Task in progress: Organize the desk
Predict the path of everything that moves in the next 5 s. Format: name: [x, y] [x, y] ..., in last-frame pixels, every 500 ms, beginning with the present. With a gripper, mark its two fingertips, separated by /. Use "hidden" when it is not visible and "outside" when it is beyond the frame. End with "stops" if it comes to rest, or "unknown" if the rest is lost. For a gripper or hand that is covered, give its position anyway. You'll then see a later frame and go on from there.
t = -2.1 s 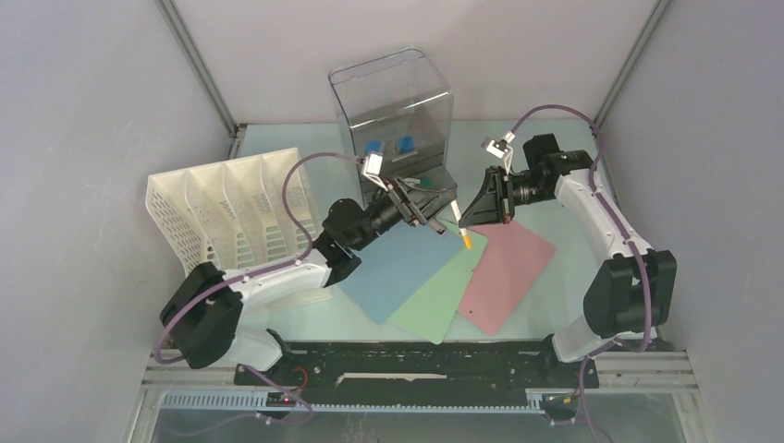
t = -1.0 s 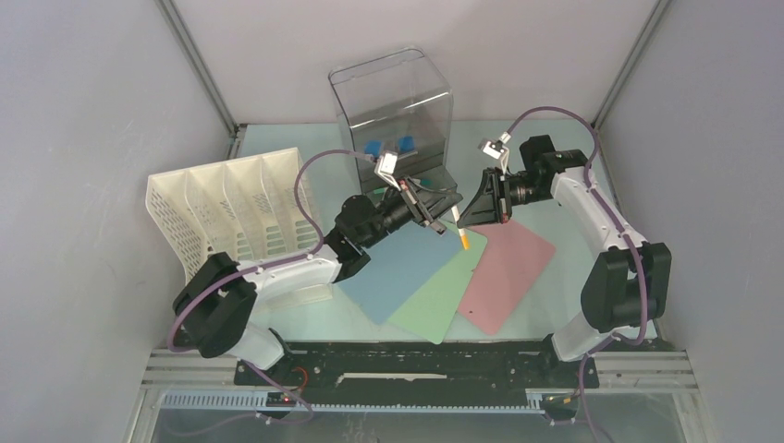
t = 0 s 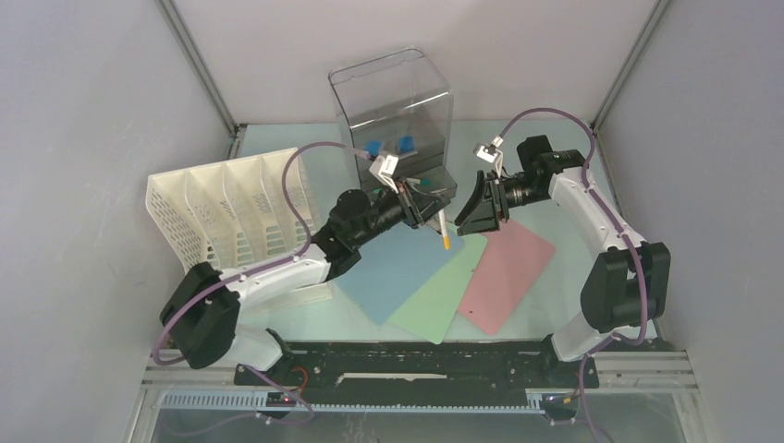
white marker with orange cap: [443, 228] [404, 207] [420, 201] hidden hidden hidden [419, 192] [419, 192] [418, 191] [411, 188] [406, 185]
robot's left gripper: [446, 198]/[447, 198] [414, 179]/[416, 180] [404, 180]/[406, 181] [404, 177]/[405, 178] [406, 169]/[413, 175] [398, 171]/[412, 180] [401, 196]/[429, 213] [412, 204]/[436, 218] [425, 207]/[435, 213] [417, 211]/[417, 211] [410, 211]/[410, 211]

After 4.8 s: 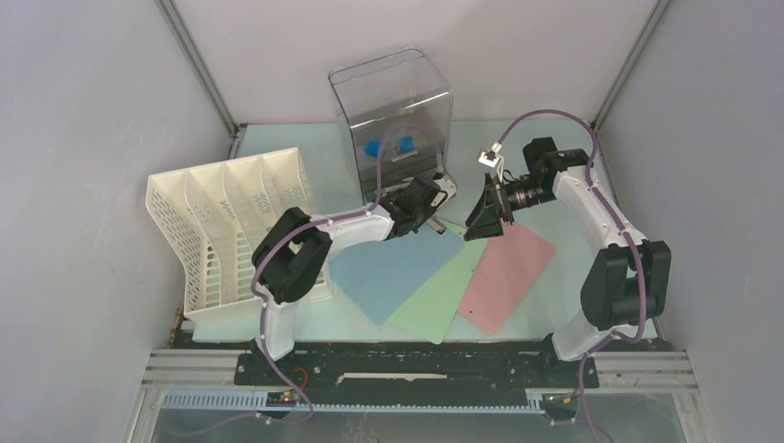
robot's left gripper: [412, 213]/[412, 213] [406, 207]/[406, 207] [406, 190]/[406, 191] [400, 180]/[402, 181] [403, 187]/[404, 188] [405, 194]/[405, 194] [395, 189]/[400, 196] [393, 187]/[403, 198] [393, 199]/[409, 209] [391, 204]/[406, 209] [389, 210]/[396, 210]

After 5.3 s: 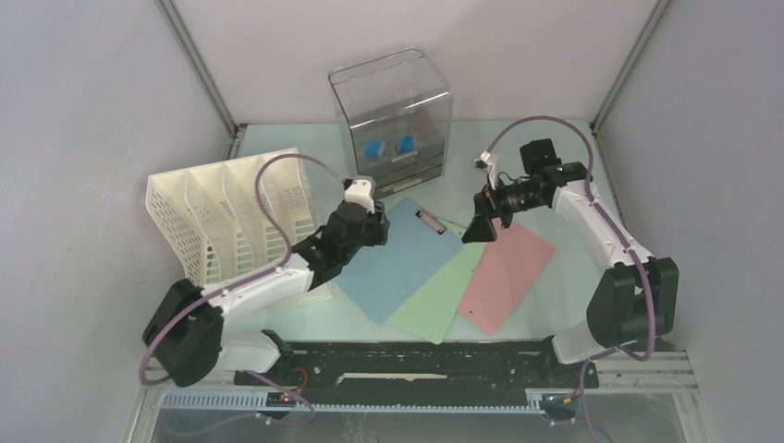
robot's left gripper: [372, 220]/[388, 222] [333, 223]/[365, 225] [309, 204]/[345, 213] [304, 216]/[341, 227] [302, 216]/[339, 227] [302, 216]/[339, 227] [305, 217]/[342, 228] stops
robot's right gripper: [463, 239]/[472, 221] [440, 227]/[454, 205] [433, 226]/[445, 207] [432, 219]/[440, 207] [433, 218]/[436, 213] [435, 214]/[435, 214] [438, 214]/[441, 209] [432, 215]/[436, 209] [432, 215]/[436, 211] [435, 212]/[435, 212] [448, 202]/[448, 202]

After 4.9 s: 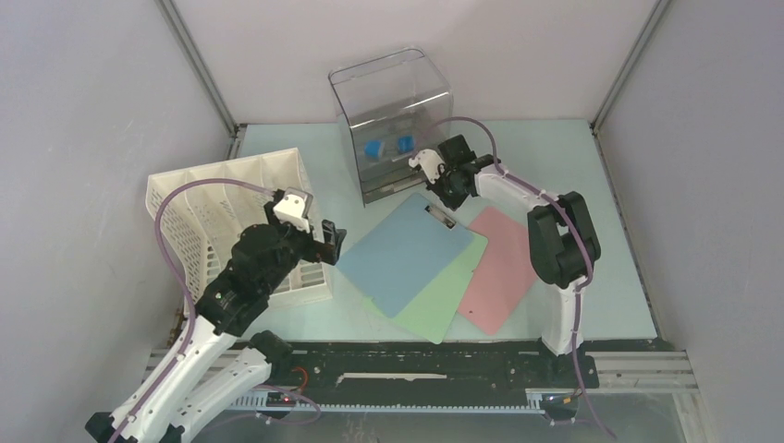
blue clipboard: [404, 253] [404, 253] [404, 253] [404, 253] [405, 253] [407, 251] [410, 250] [412, 248] [415, 246] [420, 243] [421, 240]
robot's left gripper: [309, 218]/[345, 230] [318, 221]/[352, 234] [351, 233]/[377, 242] [374, 267]/[382, 269] [370, 287]/[381, 288] [363, 296]/[380, 296] [371, 292]/[388, 292] [376, 290]/[392, 290] [381, 290]/[398, 290] [386, 289]/[402, 290] [388, 289]/[404, 290]
robot's right gripper: [448, 204]/[448, 204] [446, 207]/[446, 207] [453, 209]/[458, 206] [459, 216]/[464, 215] [457, 214]/[463, 213] [456, 214]/[462, 213] [453, 215]/[462, 214] [452, 211]/[461, 211] [454, 216]/[461, 216] [459, 210]/[462, 210] [458, 203]/[460, 204]

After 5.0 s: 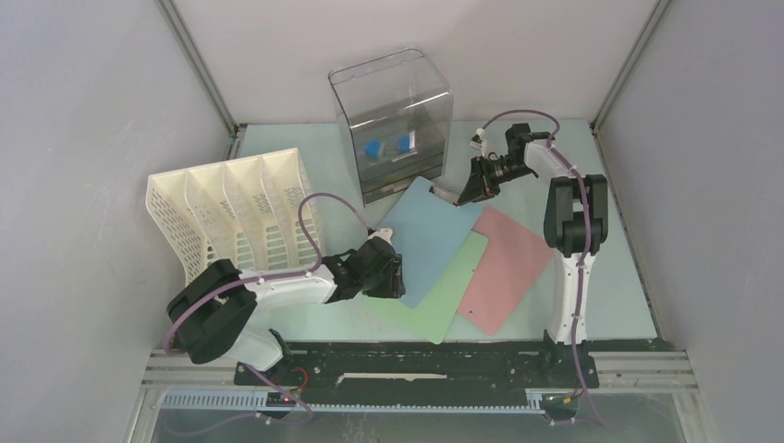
blue clipboard: [421, 240] [422, 237] [424, 233] [432, 228] [439, 223] [437, 225] [434, 230] [430, 237] [424, 250] [421, 260] [418, 268]
robot's left gripper: [388, 289]/[404, 291] [388, 289]/[404, 290] [382, 285]/[409, 288] [362, 235]/[389, 247] [380, 206]/[398, 217] [391, 194]/[407, 213] [405, 208]/[412, 233] [376, 187]/[394, 217] [373, 203]/[391, 231] [371, 206]/[387, 237] [386, 225]/[392, 252]
robot's right gripper: [458, 203]/[460, 204] [458, 201]/[458, 201] [459, 197]/[459, 197] [469, 186]/[469, 186] [480, 199]/[480, 199] [477, 205]/[477, 205] [469, 213]/[469, 213] [467, 216]/[467, 216] [459, 230]/[459, 230] [457, 239]/[457, 239] [458, 244]/[458, 244]

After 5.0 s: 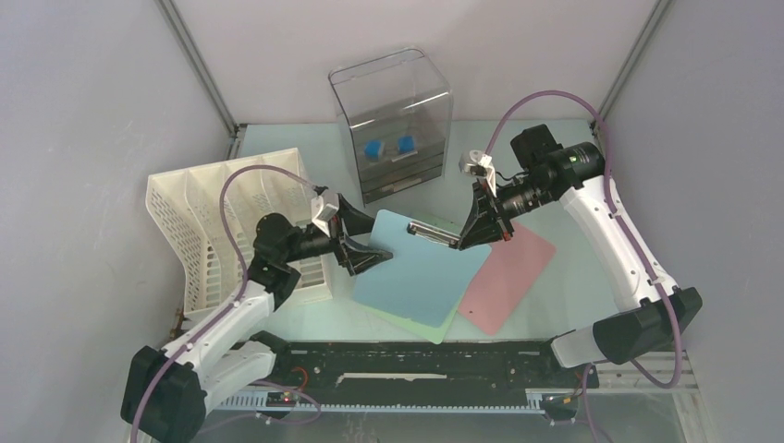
blue clipboard: [418, 268] [417, 269] [416, 274] [406, 276] [390, 278] [337, 253] [262, 248] [238, 247] [243, 234] [255, 226] [260, 222]
robot's left gripper: [386, 226]/[392, 253] [394, 241]/[395, 256] [395, 251]/[395, 251] [390, 247]/[390, 247] [377, 246]/[377, 246] [326, 220]/[326, 220] [234, 220]/[234, 220] [214, 222]/[214, 222] [229, 193]/[229, 193] [232, 197]/[242, 194] [223, 195]/[258, 183]
robot's right gripper: [458, 244]/[458, 244] [458, 245]/[458, 245] [458, 246]/[458, 246] [453, 242]/[453, 242] [463, 241]/[458, 219] [472, 231]/[468, 209] stops

